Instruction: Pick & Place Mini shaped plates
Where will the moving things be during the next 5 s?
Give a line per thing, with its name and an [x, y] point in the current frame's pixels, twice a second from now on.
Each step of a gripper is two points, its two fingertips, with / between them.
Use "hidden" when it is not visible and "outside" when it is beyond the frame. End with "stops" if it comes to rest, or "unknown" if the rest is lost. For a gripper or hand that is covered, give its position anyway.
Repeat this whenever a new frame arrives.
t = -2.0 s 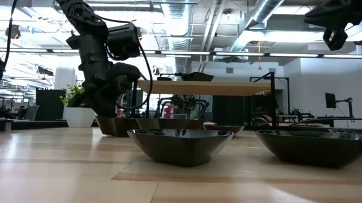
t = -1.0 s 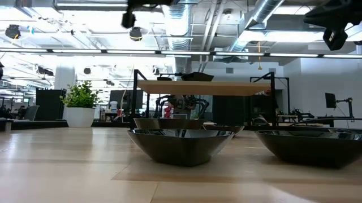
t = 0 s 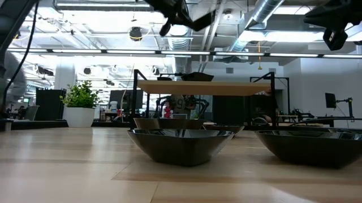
small black plate: [203, 21] [202, 56] [198, 65] [196, 67] [197, 71] [196, 74] stops
robot's left gripper: [195, 27]/[195, 27] [196, 61]/[196, 61] [192, 67]/[192, 67] [188, 69]/[188, 69] [189, 72]/[189, 72] [188, 76]/[188, 76] [187, 76]/[189, 75] [184, 43]/[186, 39] [154, 39]/[156, 33] [161, 84]/[165, 79] [162, 110]/[169, 105]

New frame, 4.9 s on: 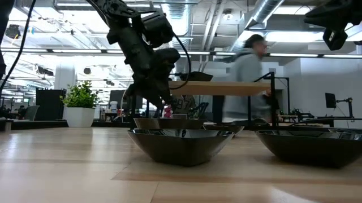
small black plate: [182, 126] [182, 126] [182, 126] [181, 126] [180, 124] [176, 115] [174, 109] hidden hidden hidden [189, 10]
robot's left gripper: [162, 109]/[169, 104] [160, 117]/[167, 113] [159, 121]/[165, 118] [158, 122]/[165, 119] [160, 122]/[164, 120] [160, 117]/[160, 116] [154, 99]/[154, 99] [155, 62]/[155, 62] [166, 2]/[166, 2] outside [175, 11]/[175, 11]

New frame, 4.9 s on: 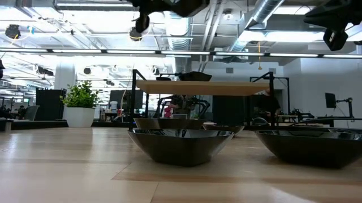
small black plate: [187, 5] [196, 29] [198, 55] [197, 69] [196, 72] [195, 72] [194, 73] stops
robot's left gripper: [176, 9]/[176, 9] [184, 24]/[184, 24] [185, 53]/[185, 53] [184, 65]/[184, 65] [183, 69]/[183, 69] [183, 69]/[183, 69] [182, 69]/[182, 69] [182, 69]/[184, 66] [174, 35]/[175, 29] [132, 71]/[135, 65] [151, 75]/[157, 59]

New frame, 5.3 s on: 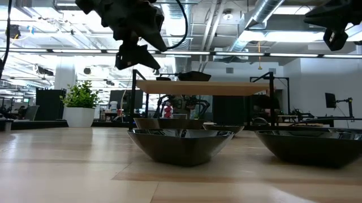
robot's left gripper: [159, 68]/[164, 51] [175, 42]/[181, 21] [152, 75]/[164, 64] [142, 103]/[156, 98] [152, 101]/[165, 94] [148, 111]/[163, 105] [153, 115]/[169, 108] [153, 116]/[169, 109] [152, 109]/[168, 102] [138, 127]/[155, 121] [142, 128]/[151, 125]
robot's right gripper: [304, 17]/[303, 21] [305, 24]/[304, 27] stops

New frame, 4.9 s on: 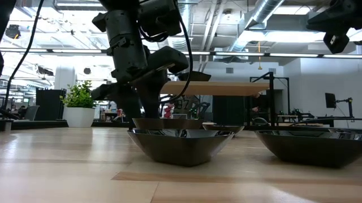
small black plate: [167, 128] [167, 128] [167, 57] [176, 11] [188, 6] [198, 37] [198, 62] [196, 67] stops
robot's left gripper: [140, 128]/[152, 125] [147, 126]/[148, 126] [154, 71]/[154, 71] outside outside [190, 38]/[190, 38] [189, 63]/[189, 63] [187, 67]/[187, 67] stops

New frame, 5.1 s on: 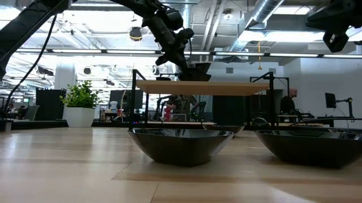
robot's left gripper: [186, 69]/[186, 69] [186, 68]/[186, 68] [185, 69]/[186, 68] [183, 64]/[186, 62] [194, 39]/[195, 36] [169, 70]/[172, 66] [128, 56]/[129, 52] [103, 47]/[103, 42] [103, 47]/[102, 42] [103, 46]/[102, 41] [104, 44]/[103, 40]
robot's right gripper: [306, 21]/[305, 25] [306, 21]/[305, 25] [306, 21]/[305, 25] [306, 21]/[305, 25] [306, 21]/[305, 25] [310, 15]/[309, 19] [302, 13]/[301, 18] [339, 61]/[341, 65] outside outside outside

